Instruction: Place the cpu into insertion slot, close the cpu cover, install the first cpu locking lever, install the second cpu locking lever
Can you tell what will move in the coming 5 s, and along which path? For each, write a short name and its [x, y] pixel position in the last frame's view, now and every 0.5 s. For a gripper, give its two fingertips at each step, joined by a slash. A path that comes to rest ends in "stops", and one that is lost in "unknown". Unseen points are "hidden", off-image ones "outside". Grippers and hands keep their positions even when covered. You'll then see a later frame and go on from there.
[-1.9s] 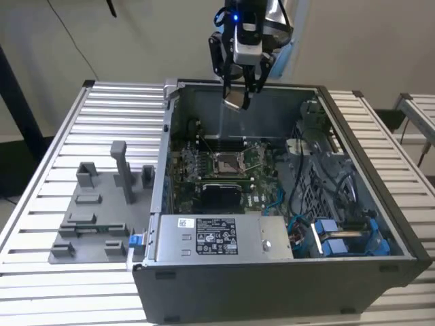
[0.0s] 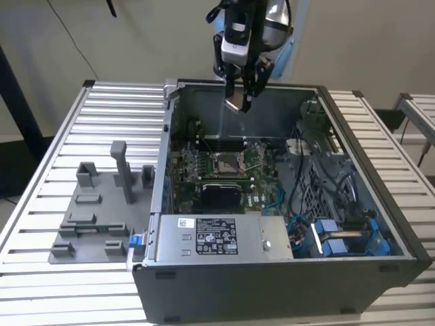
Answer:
black two-finger gripper: [228, 98]/[245, 112] [229, 99]/[244, 113] [230, 99]/[244, 114] [231, 99]/[244, 114] [232, 99]/[244, 115] [233, 100]/[243, 117] [235, 100]/[243, 118] [236, 101]/[243, 118] stops

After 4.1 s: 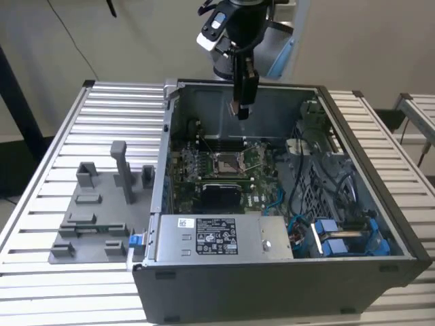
square CPU chip: [240, 107] [240, 108] [240, 107] [239, 106] [237, 107] [237, 109] [237, 111] [237, 112] stops
black two-finger gripper: [238, 101]/[243, 119] [239, 102]/[242, 119] [240, 101]/[241, 118] [238, 100]/[239, 118] [237, 101]/[237, 119] [237, 103]/[237, 121] [237, 105]/[237, 122] [237, 107]/[237, 124] stops

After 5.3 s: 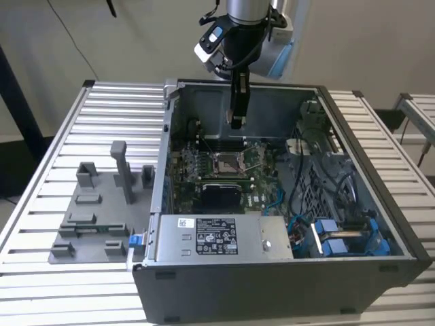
square CPU chip: [236, 117] [236, 120] [235, 123] [235, 124] [235, 126] [234, 128] [234, 131] [233, 133] [233, 136] [232, 139] [232, 141]
black two-finger gripper: [236, 111]/[236, 128] [236, 114]/[236, 131] [235, 117]/[235, 133] [235, 119]/[235, 135] [235, 121]/[235, 137] [234, 123]/[234, 139] [234, 126]/[234, 141] [233, 129]/[233, 144] [233, 132]/[233, 146] [232, 134]/[232, 149] [232, 136]/[232, 151]

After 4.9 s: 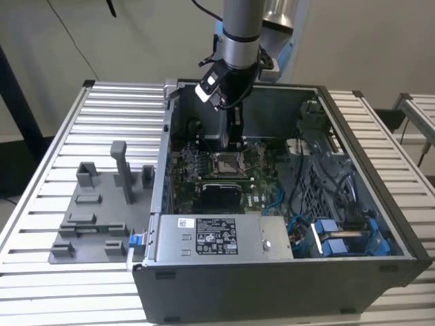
square CPU chip: [232, 141] [231, 143] [231, 146] [231, 148] [230, 151] [230, 153] [230, 155] [230, 156] stops
black two-finger gripper: [232, 136]/[232, 151] [231, 138]/[231, 153] [231, 141]/[231, 155] [231, 144]/[231, 158] [230, 146]/[230, 160] [230, 148]/[230, 163] [230, 150]/[230, 164] [230, 151]/[230, 165] stops

